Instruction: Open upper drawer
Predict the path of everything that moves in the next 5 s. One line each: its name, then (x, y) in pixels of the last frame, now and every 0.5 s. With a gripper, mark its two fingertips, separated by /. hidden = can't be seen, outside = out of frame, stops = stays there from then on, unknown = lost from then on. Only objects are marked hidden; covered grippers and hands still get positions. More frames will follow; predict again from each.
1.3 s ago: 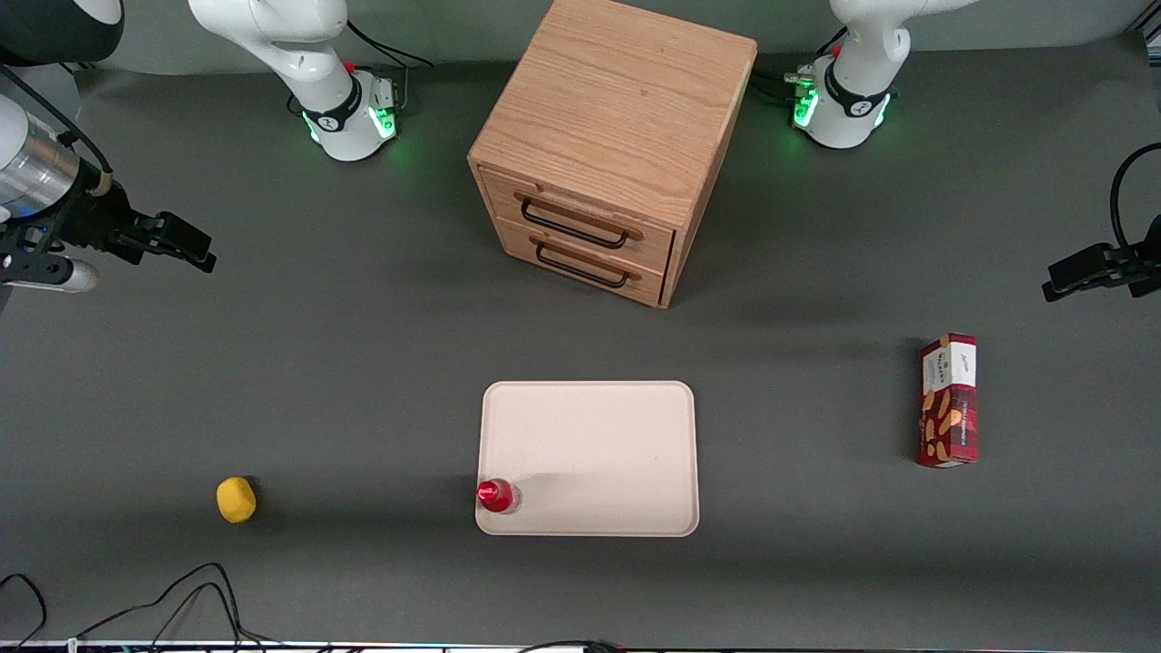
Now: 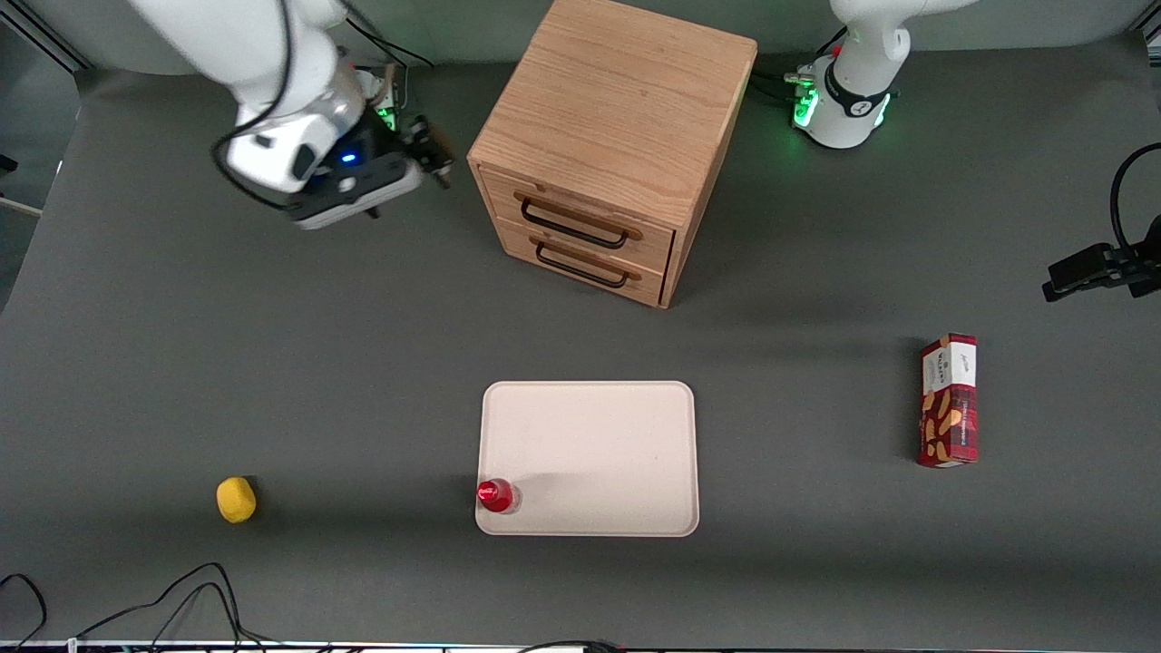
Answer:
wooden upper drawer with black handle: (613, 136) (613, 136) (613, 136) (613, 136) (613, 136) (613, 136) (613, 136) (613, 136) (604, 160) (590, 190) (580, 213)
gripper: (379, 211)/(444, 184) (482, 222)/(533, 174) (514, 244)/(544, 186) (521, 253)/(545, 193) (546, 271)/(564, 213) (551, 277)/(568, 222) (553, 280)/(569, 227) (556, 286)/(572, 232) (540, 306)/(558, 253) (518, 337)/(540, 284) (509, 360)/(534, 308)

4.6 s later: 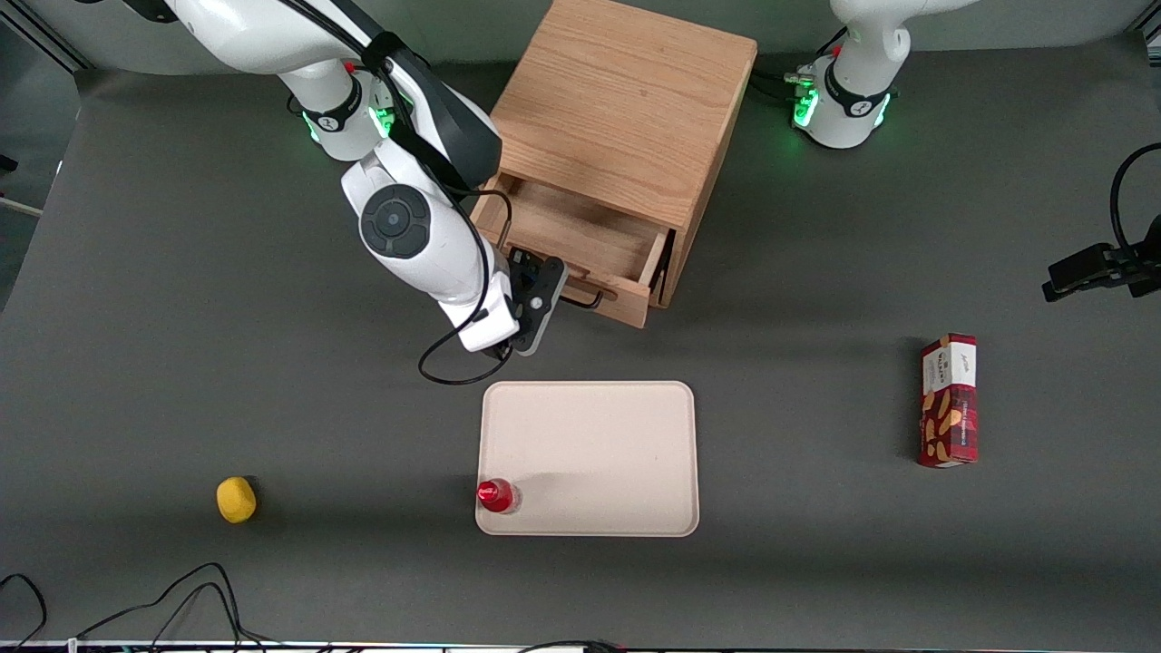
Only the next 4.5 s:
wooden upper drawer with black handle: (588, 196) (578, 218) (565, 250) (556, 270) (550, 285) stops
gripper: (517, 343)/(540, 290) (505, 365)/(531, 312) (486, 397)/(513, 344) (477, 416)/(506, 362) (470, 433)/(500, 380) (473, 435)/(504, 380) (416, 439)/(462, 379) (258, 382)/(322, 338) (153, 285)/(219, 275) (142, 254)/(210, 255)

